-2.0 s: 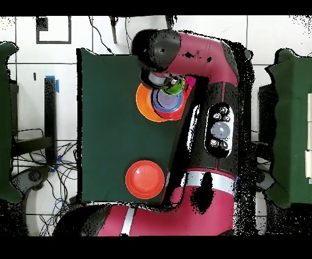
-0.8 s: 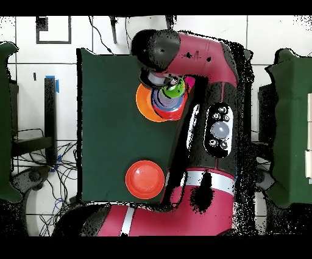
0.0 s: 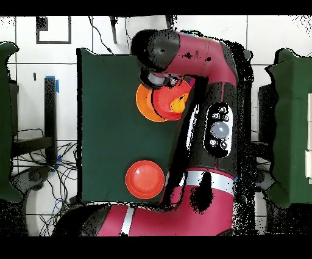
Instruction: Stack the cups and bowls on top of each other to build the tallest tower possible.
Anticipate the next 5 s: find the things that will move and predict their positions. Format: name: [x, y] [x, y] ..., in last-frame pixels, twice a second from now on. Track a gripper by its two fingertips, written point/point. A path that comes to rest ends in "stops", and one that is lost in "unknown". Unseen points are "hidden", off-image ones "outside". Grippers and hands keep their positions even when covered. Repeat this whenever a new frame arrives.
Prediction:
small orange cup: [181, 103] [179, 111] stops
pink cup: [200, 81] hidden hidden hidden hidden hidden hidden hidden hidden hidden [206, 87]
gripper: [156, 79]/[167, 83] [156, 79]/[167, 83] [156, 79]/[167, 83] [156, 79]/[167, 83] [156, 79]/[167, 83] [155, 80]/[166, 84] [152, 80]/[163, 84] [153, 80]/[163, 84] [153, 79]/[164, 83] [160, 75]/[170, 79] [170, 74]/[180, 78]

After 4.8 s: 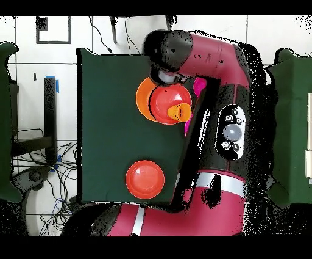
gripper: [165, 74]/[176, 78] [173, 74]/[183, 79] [177, 78]/[186, 83] [176, 87]/[185, 92] [174, 94]/[183, 99] [173, 97]/[183, 102] [174, 95]/[183, 100] [179, 96]/[179, 96] [180, 96]/[180, 96] [175, 94]/[183, 98] [174, 96]/[183, 100]

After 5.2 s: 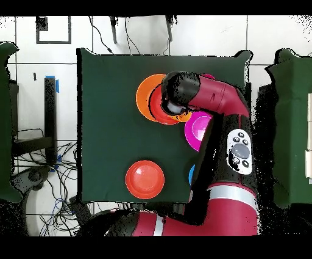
small orange cup: [180, 113] [180, 113] [180, 113] [181, 114] [182, 116] [182, 116] [179, 114] [175, 108] [177, 98] [185, 91] [186, 90]
gripper: [172, 101]/[181, 106] [171, 109]/[180, 113] [172, 106]/[181, 110] [174, 104]/[181, 107] [177, 106]/[177, 106] [177, 107]/[177, 107] [172, 105]/[172, 105] [164, 100]/[164, 100] [167, 88]/[167, 88] [177, 81]/[177, 81] [178, 80]/[178, 80]

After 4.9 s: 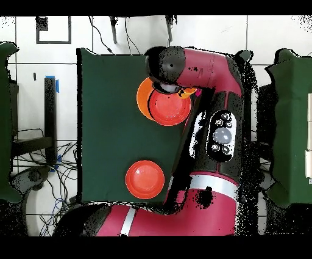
small orange cup: [186, 90] [185, 90] [182, 89] [181, 88] [180, 88] [178, 90] [175, 91] [172, 93] [168, 96] [164, 96] [163, 95]
gripper: [178, 80]/[178, 80] [178, 80]/[178, 80] [174, 79]/[174, 79] [173, 79]/[173, 79] [172, 80]/[172, 80] [168, 82]/[168, 82] [167, 85]/[167, 85] [168, 85]/[168, 85] [166, 91]/[166, 91] [163, 92]/[163, 92] [163, 84]/[163, 84]

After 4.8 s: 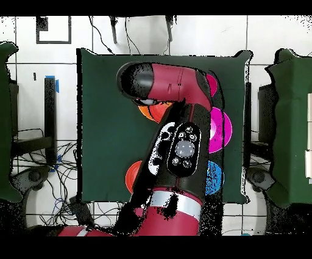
small orange cup: [163, 95] hidden hidden hidden [169, 87] [169, 88] [170, 94] [172, 98] [174, 99] stops
gripper: [163, 88]/[163, 88] [164, 78]/[164, 78] [165, 74]/[165, 74] [164, 81]/[164, 81] [162, 85]/[162, 85] [161, 84]/[161, 84] [161, 90]/[161, 90] [161, 95]/[161, 95] [164, 96]/[164, 96] stops

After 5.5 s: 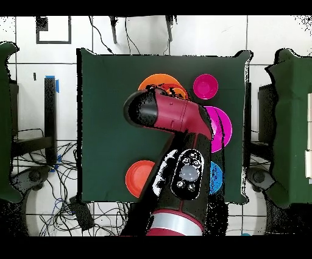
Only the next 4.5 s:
small orange cup: [177, 96] [177, 93] [177, 92] [176, 92] hidden hidden hidden [164, 100] stops
gripper: [167, 93]/[167, 93] [167, 89]/[167, 89] [167, 88]/[167, 88] [166, 88]/[166, 88] [158, 86]/[167, 90] [157, 85]/[167, 89] [157, 86]/[167, 90] [156, 82]/[166, 86] [181, 50]/[191, 56] [191, 43]/[201, 49]

